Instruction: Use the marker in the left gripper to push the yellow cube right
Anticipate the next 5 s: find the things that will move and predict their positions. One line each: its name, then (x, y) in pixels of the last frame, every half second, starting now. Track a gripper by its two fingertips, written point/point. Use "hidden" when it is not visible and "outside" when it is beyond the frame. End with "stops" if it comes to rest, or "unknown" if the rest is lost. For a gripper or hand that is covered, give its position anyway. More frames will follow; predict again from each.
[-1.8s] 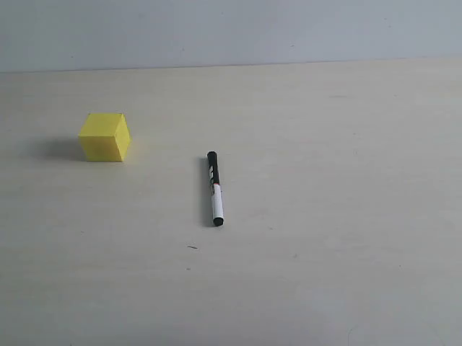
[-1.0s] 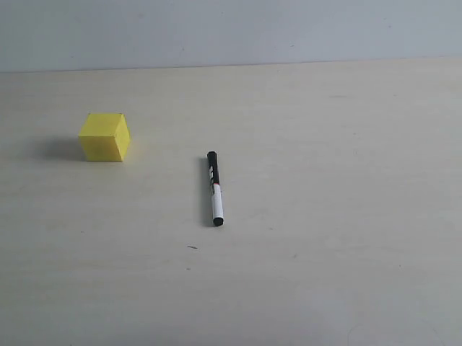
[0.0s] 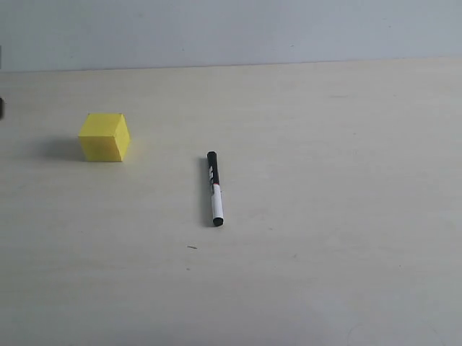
black and white marker: (215, 188) (215, 188) (215, 188) (215, 188) (215, 188) (215, 188) (215, 174) (191, 93) hidden hidden (1, 104)
robot's left gripper: outside (125, 179)/(126, 179) (219, 179)/(229, 180) (205, 187)/(247, 193) (198, 195)/(238, 201) (203, 211)/(227, 214) (208, 206)/(222, 209) (199, 130)/(215, 138) outside outside outside

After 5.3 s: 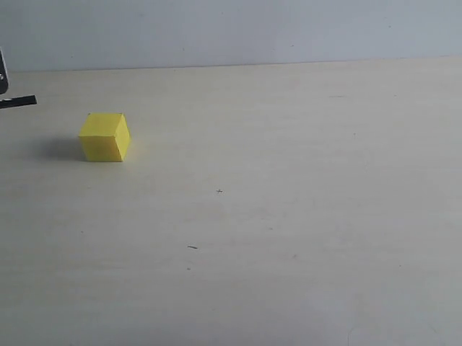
yellow cube: (105, 137) (105, 137) (136, 137) (160, 136) (170, 134) (210, 128) stops
black and white marker: (1, 104) (22, 140) (60, 138) (88, 139) (81, 148) (81, 146) (86, 134) (92, 122) (94, 115) (100, 115) (115, 120)
robot's left gripper: outside outside (22, 144)/(21, 155) (65, 137)/(64, 148) (101, 144)/(100, 155) (60, 152)/(60, 163) (59, 146)/(59, 157) (72, 125)/(72, 136) (76, 119)/(76, 130) (85, 112)/(85, 122) (99, 120)/(99, 131)

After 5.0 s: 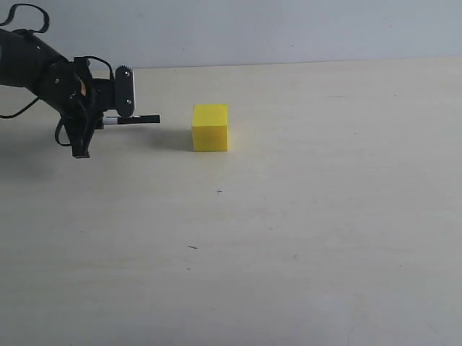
yellow cube: (210, 128) (276, 132) (276, 132) (298, 136) (324, 131) (332, 130) (336, 131) (340, 131) (343, 131) (352, 132) (354, 132)
black and white marker: (115, 120) (182, 136) (205, 128) (213, 139) (227, 134) (245, 131) (264, 129) (274, 128) (261, 133) (284, 137) (280, 145)
robot's left gripper: (99, 120)/(99, 131) (167, 134)/(166, 145) (184, 126)/(182, 137) (185, 140)/(184, 151) (218, 132)/(219, 143) (226, 133)/(226, 144) (243, 143)/(244, 154) (256, 129)/(258, 139) (237, 135)/(240, 146) (257, 139)/(260, 150) (259, 148)/(261, 160)

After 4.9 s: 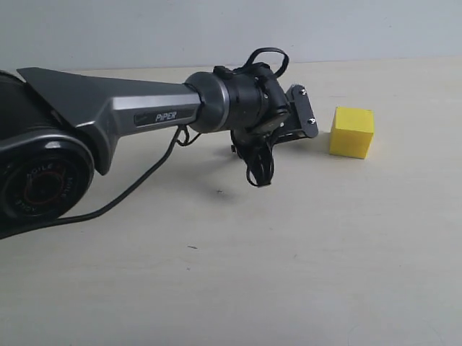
black and white marker: (270, 141) (294, 148) (267, 139) (222, 133) (226, 151) (208, 173) (211, 176) (214, 180) (221, 180) (231, 178) (225, 179)
robot's left gripper: (248, 143)/(251, 154) (273, 157)/(275, 169) (253, 127)/(258, 139) (198, 150)/(209, 160) (217, 176)/(231, 178) (203, 196)/(216, 195) (208, 200)/(221, 199) (209, 204)/(222, 202) (189, 206)/(241, 201) (249, 114)/(280, 114) (336, 45)/(339, 45)

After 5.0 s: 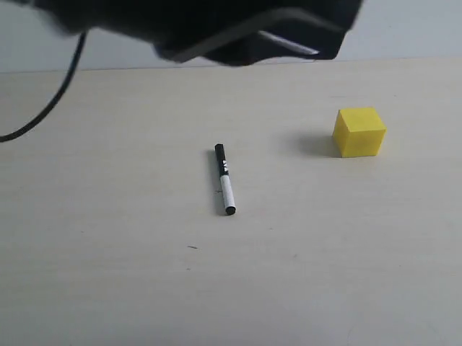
robot's left gripper: (336, 45)/(339, 45) outside outside outside outside outside outside outside outside outside outside

